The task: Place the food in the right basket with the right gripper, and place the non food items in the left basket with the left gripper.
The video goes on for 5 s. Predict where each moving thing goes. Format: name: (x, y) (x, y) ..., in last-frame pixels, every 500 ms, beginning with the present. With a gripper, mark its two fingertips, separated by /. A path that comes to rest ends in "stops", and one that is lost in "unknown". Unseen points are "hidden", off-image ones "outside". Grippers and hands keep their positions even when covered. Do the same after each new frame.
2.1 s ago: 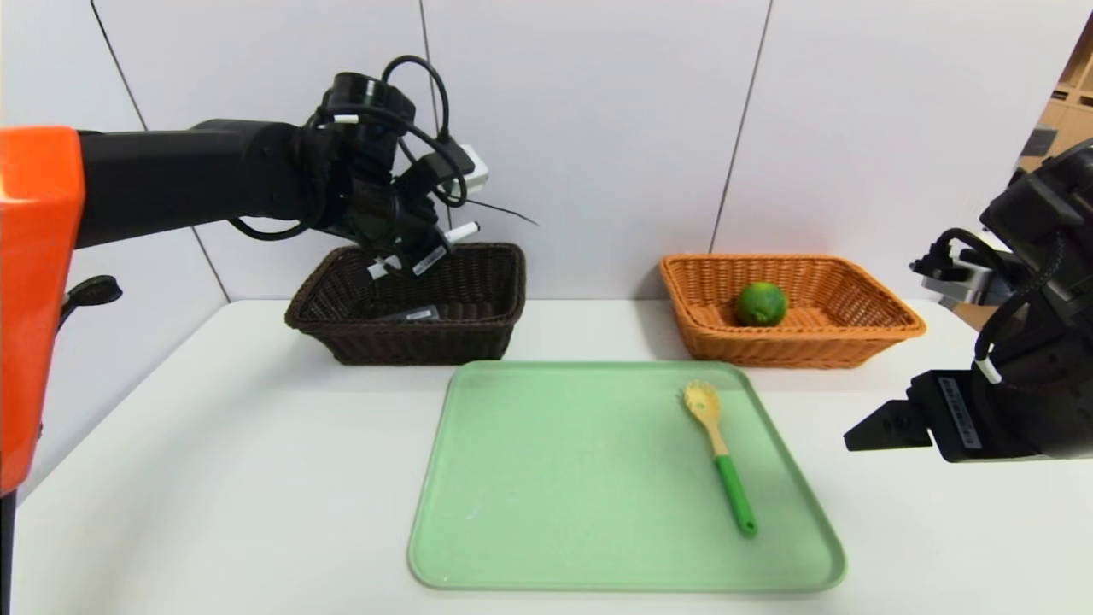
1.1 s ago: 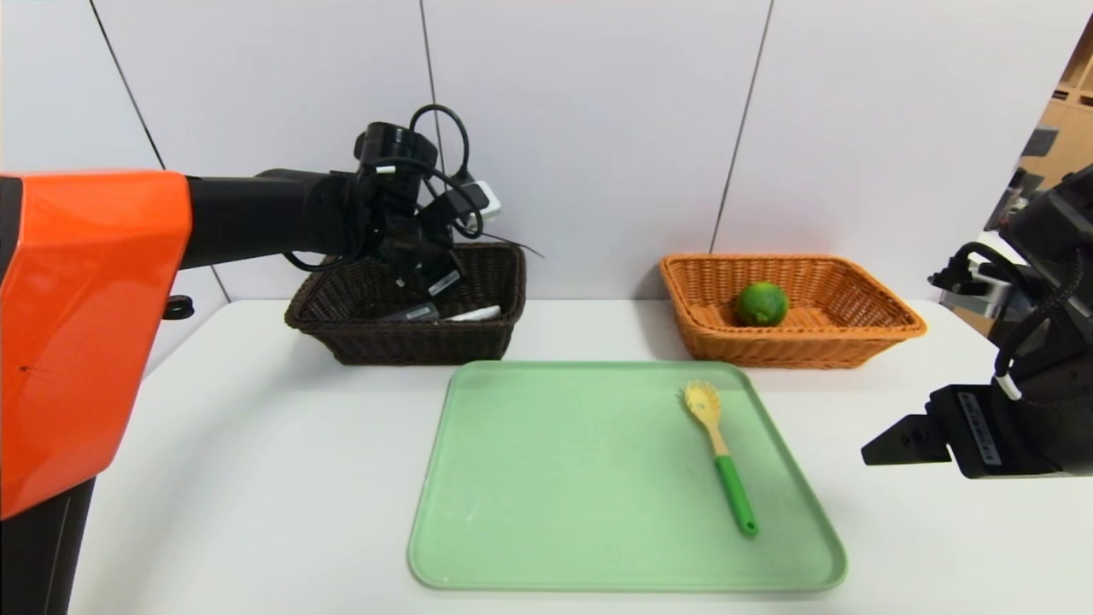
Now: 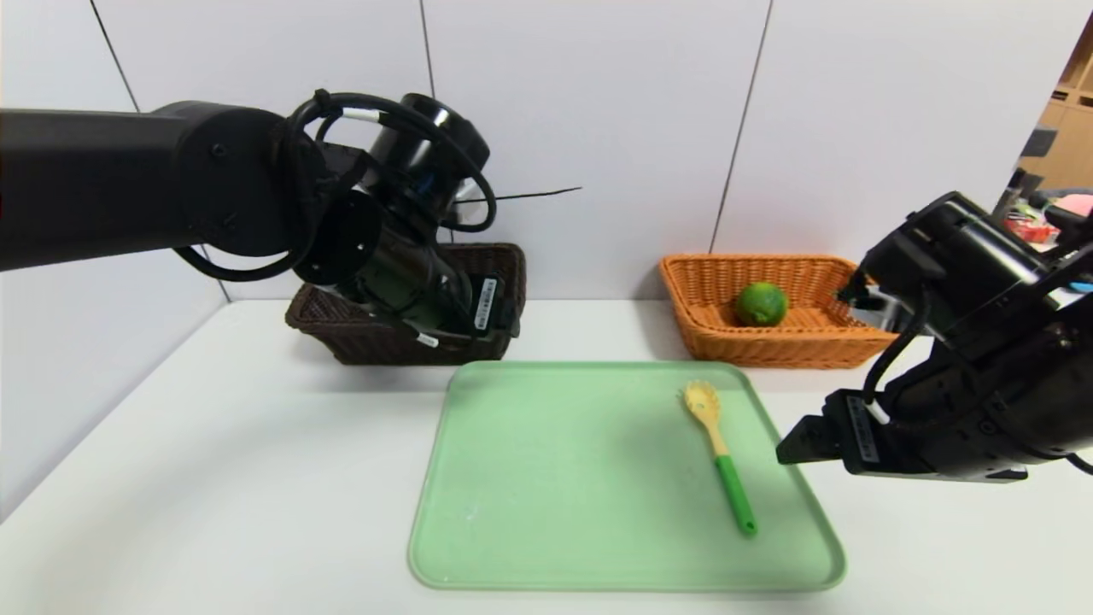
wooden pasta spoon with green handle: (721, 453) (721, 453) (721, 453) (721, 453) (721, 453) (721, 453) (721, 454) (713, 433) (677, 324) (622, 239) (550, 190)
robot's left gripper: (431, 316)/(513, 327) (426, 401)/(519, 407) (425, 420)/(520, 430) (425, 421)/(520, 431) (428, 420)/(522, 431) (428, 421)/(522, 431) (428, 421)/(523, 431) (426, 418)/(520, 428) (392, 395)/(489, 403) (355, 389)/(454, 395) (344, 396)/(444, 402)
robot's right gripper: (790, 460)/(902, 464) (728, 481)/(837, 482) (679, 462)/(775, 461) (673, 457)/(763, 455) (678, 456)/(767, 457) (691, 464)/(758, 464) (725, 467)/(731, 467) (717, 446)/(723, 447) (678, 335)/(685, 335) (630, 253)/(635, 251) (556, 205)/(562, 204)

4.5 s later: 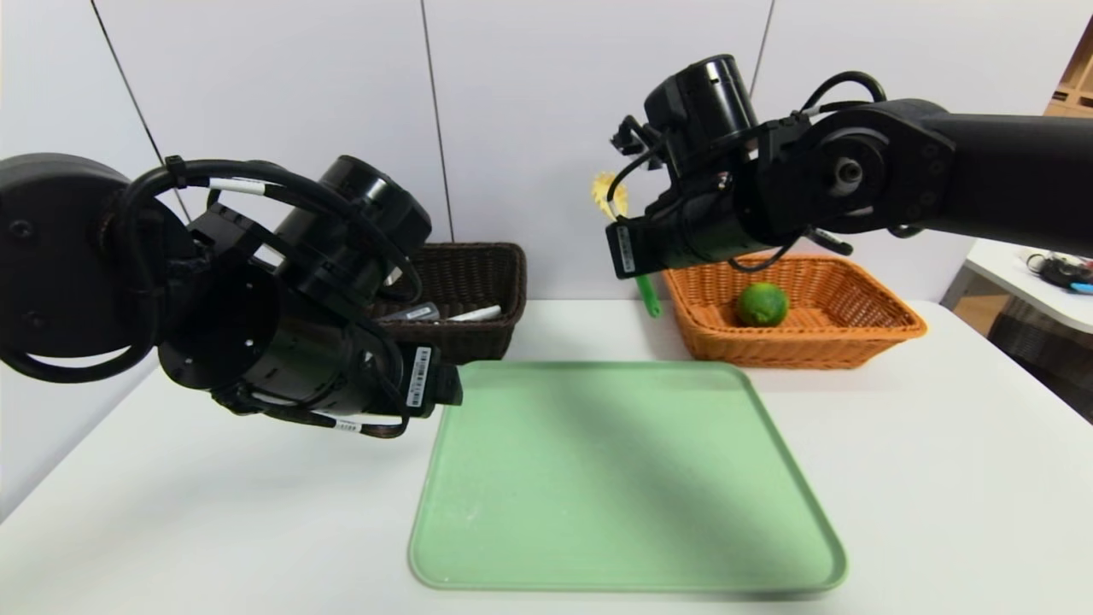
wooden pasta spoon with green handle: (627, 243) (555, 193) (502, 190) (463, 220) (435, 277) (420, 309) stops
robot's left gripper: (356, 389)/(455, 395) (344, 395)/(445, 401) (326, 404)/(429, 410) (315, 409)/(421, 416) (314, 410)/(419, 416) (314, 406)/(419, 411) (290, 379)/(399, 381) (224, 338)/(344, 339) (191, 349)/(315, 351) (91, 391)/(232, 394) outside/(120, 458)
robot's right gripper: (633, 257)/(639, 256) (561, 205)/(567, 204) (506, 203)/(511, 202) (460, 242)/(465, 240) (449, 265)/(467, 256) (442, 270)/(490, 244) (485, 224)/(549, 197) (560, 200)/(645, 173) (751, 300)/(856, 269) (1006, 380)/outside outside

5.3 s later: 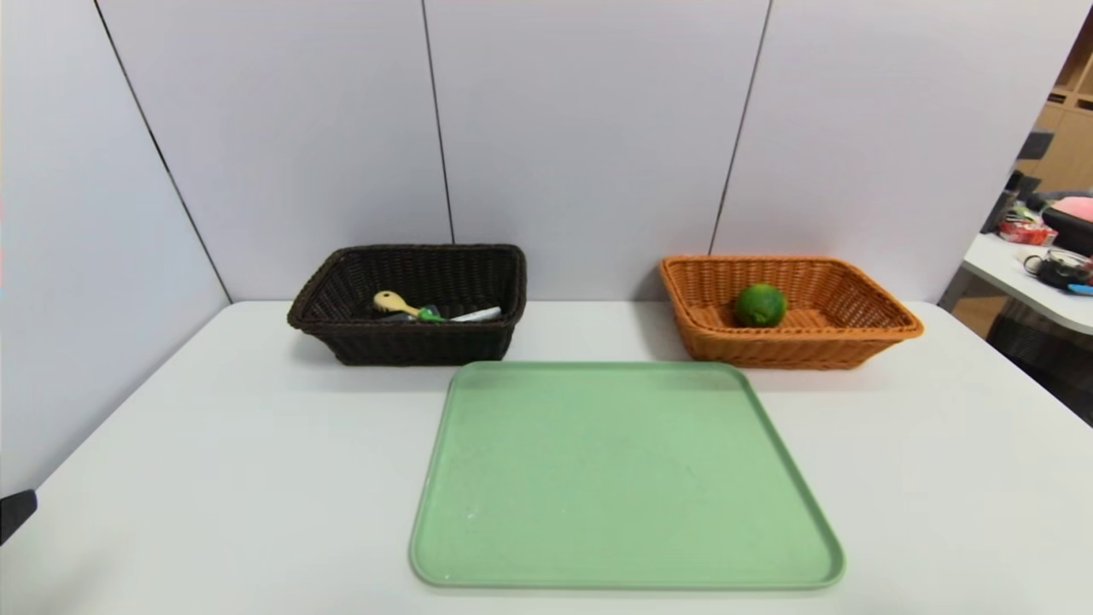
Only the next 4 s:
robot's left gripper: outside/(33, 494) outside outside outside outside outside outside outside outside

